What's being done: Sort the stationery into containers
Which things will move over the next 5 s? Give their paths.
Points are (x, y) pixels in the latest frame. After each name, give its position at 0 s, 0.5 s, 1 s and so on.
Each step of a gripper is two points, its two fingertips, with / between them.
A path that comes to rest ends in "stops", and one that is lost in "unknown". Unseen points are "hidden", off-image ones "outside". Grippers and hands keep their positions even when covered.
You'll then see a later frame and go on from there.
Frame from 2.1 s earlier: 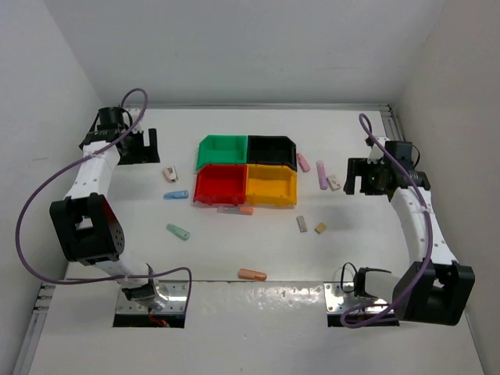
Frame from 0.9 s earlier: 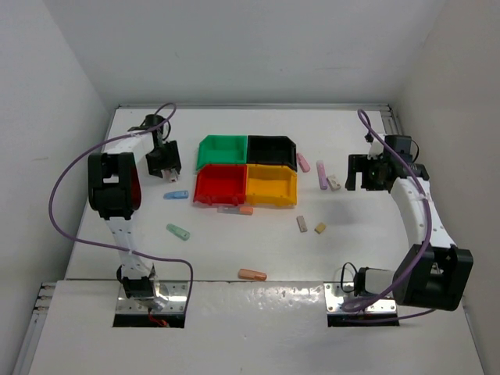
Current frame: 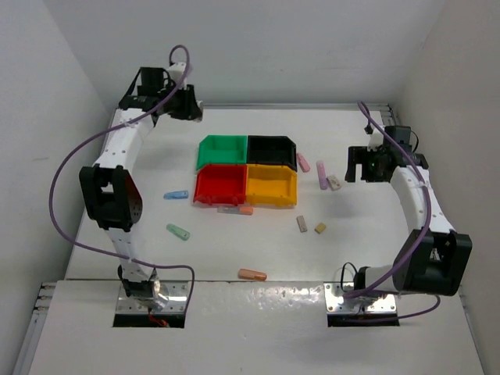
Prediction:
pink mini stapler: (198, 112) (224, 129) (229, 141) (233, 154) (234, 160) stops
beige mini stapler: (334, 183) (334, 183) (334, 183) (334, 183) (334, 183) (335, 182) (319, 158) (270, 131) (223, 143) (210, 157) (211, 156)
robot's left gripper: (193, 112)/(201, 113) (220, 127)/(226, 129) (222, 139)/(233, 144) (211, 117)/(228, 125) (197, 120)/(215, 126) (193, 124)/(211, 130) (184, 122)/(202, 129) (161, 123)/(180, 125) (151, 133)/(170, 134) (159, 161)/(172, 171) (170, 191)/(178, 203)
robot's right gripper: (347, 177)/(372, 177) (344, 163)/(367, 165) (334, 169)/(356, 169) (338, 173)/(354, 173) (331, 179)/(345, 177) (333, 187)/(343, 184) (334, 173)/(339, 171) (263, 131)/(267, 128) (231, 147)/(236, 143) (227, 149)/(240, 139) (290, 147)/(305, 142)

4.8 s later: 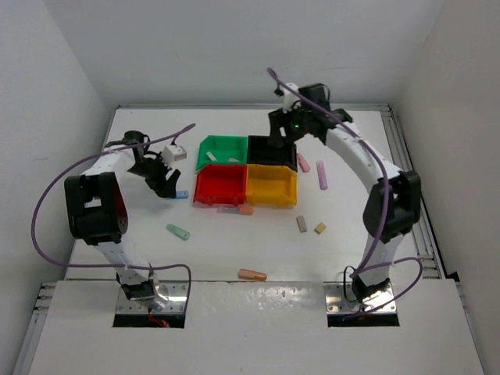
blue correction tape: (176, 195) (176, 195) (180, 196) (177, 169) (216, 171) (223, 180) stops
pink correction tape: (303, 162) (303, 162) (303, 162) (303, 162) (303, 162) (303, 162) (303, 163) (306, 158) (312, 143) (253, 161) (228, 179)
robot's left gripper: (167, 184)/(175, 196) (170, 190)/(177, 202) (173, 197)/(176, 202) (171, 166)/(174, 171) (208, 172)/(210, 177) (203, 144)/(212, 159) (188, 144)/(199, 158) (179, 144)/(191, 157) (162, 157)/(174, 166) (163, 189)/(173, 202) (164, 203)/(172, 218)
robot's right gripper: (270, 140)/(285, 133) (298, 160)/(312, 155) (306, 165)/(319, 161) (318, 171)/(331, 169) (321, 166)/(333, 166) (316, 156)/(325, 155) (303, 164)/(314, 160) (304, 165)/(309, 163) (327, 152)/(330, 151) (249, 164)/(251, 160) (229, 184)/(230, 180)

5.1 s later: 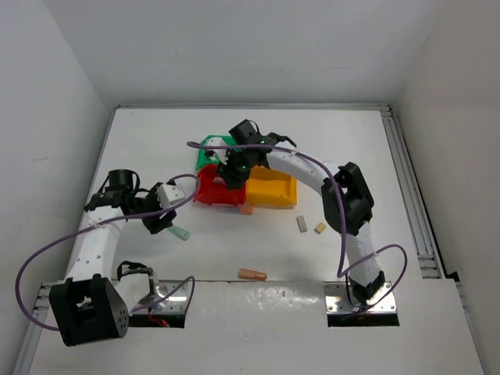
green correction tape: (178, 232) (178, 232) (178, 232) (183, 223) (204, 167) (221, 168) hidden hidden hidden hidden hidden
orange correction tape: (252, 275) (252, 275) (252, 275) (252, 275) (252, 275) (252, 275) (252, 275) (252, 275) (252, 275) (251, 273) (242, 252)
robot's left gripper: (165, 207)/(172, 223) (174, 220)/(174, 237) (179, 220)/(177, 234) (180, 229)/(179, 235) (201, 162)/(203, 169) (217, 165)/(220, 173) (173, 117)/(187, 128) (151, 140)/(168, 148) (146, 153)/(164, 161) (144, 162)/(163, 171) (140, 165)/(159, 174)
robot's right gripper: (228, 187)/(232, 177) (247, 183)/(253, 171) (281, 192)/(290, 184) (294, 197)/(304, 189) (297, 201)/(303, 195) (277, 220)/(281, 213) (254, 239)/(258, 229) (251, 263)/(254, 251) (252, 276)/(256, 261) (250, 271)/(253, 259) (248, 267)/(249, 262)

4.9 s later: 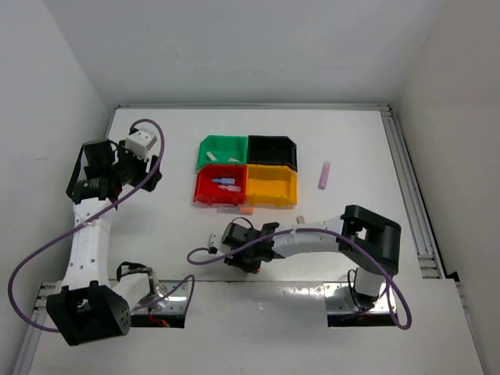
orange correction tape: (248, 267) (218, 185) (222, 172) (214, 190) stops
robot's left gripper: (142, 165)/(160, 174) (139, 162)/(157, 168) (140, 155)/(157, 161) (151, 159)/(167, 171) (172, 192)/(188, 207) (172, 187)/(188, 198) (165, 181)/(183, 192) (164, 178)/(182, 188) (164, 175)/(181, 185) stops
robot's right gripper: (246, 268)/(247, 263) (223, 195)/(224, 191) (225, 173)/(226, 169) (224, 178)/(230, 168) (274, 192)/(287, 186) (265, 229)/(275, 223) (250, 242)/(255, 223) (244, 236)/(248, 210) (242, 234)/(246, 209) stops

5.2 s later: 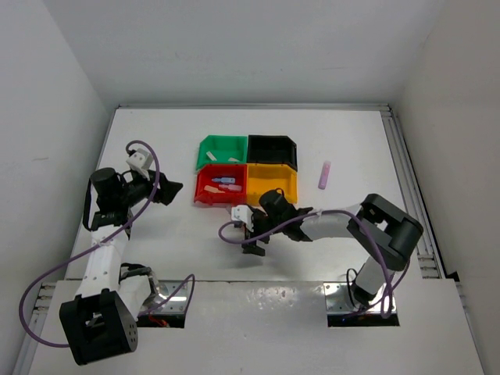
orange-capped grey highlighter: (238, 220) (241, 223) (241, 223) (241, 223) hidden hidden (273, 151) (274, 157) stops
purple highlighter: (324, 175) (324, 175) (324, 175) (324, 175) (324, 175) (324, 175) (324, 175) (324, 175) (324, 175) (324, 175) (320, 165)
robot's left gripper: (163, 173)/(181, 183) (163, 173)/(181, 183) (163, 173)/(181, 183) (161, 172)/(179, 181) (156, 168)/(175, 180) (161, 162)/(177, 174) (163, 161)/(177, 171) (161, 161)/(176, 171) (153, 155)/(171, 165) (152, 159)/(169, 168) (152, 161)/(169, 170)
robot's right gripper: (243, 251)/(244, 227) (235, 234)/(244, 216) (239, 230)/(251, 219) (240, 233)/(244, 228) (250, 249)/(251, 245) (269, 168)/(270, 164) (271, 153)/(272, 149) (267, 148)/(274, 133) (306, 147)/(322, 145) (317, 176)/(332, 178) (322, 171)/(326, 171)

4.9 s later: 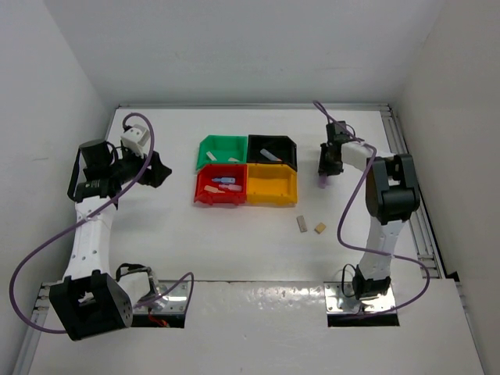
purple highlighter: (324, 174) (302, 123) (259, 130) (263, 150) (265, 158) stops
grey eraser: (302, 224) (302, 224) (302, 224) (302, 224) (302, 224) hidden (298, 212) (275, 185) (259, 187) stops
robot's left gripper: (153, 161)/(170, 169) (152, 162)/(169, 170) (153, 162)/(170, 171) (152, 163)/(170, 172) (144, 158)/(164, 167) (139, 164)/(164, 172) (131, 164)/(159, 171) (136, 163)/(162, 169) (133, 162)/(160, 168) (133, 164)/(161, 170) (134, 167)/(161, 174)
robot's right gripper: (323, 173)/(327, 174) (302, 121)/(305, 121) (257, 129)/(259, 127) (259, 146)/(266, 134) (289, 181)/(297, 175) (299, 228)/(309, 224) (301, 220)/(301, 220) (270, 161)/(271, 161) (266, 176)/(279, 167) (307, 230)/(320, 224) (310, 231)/(322, 223)

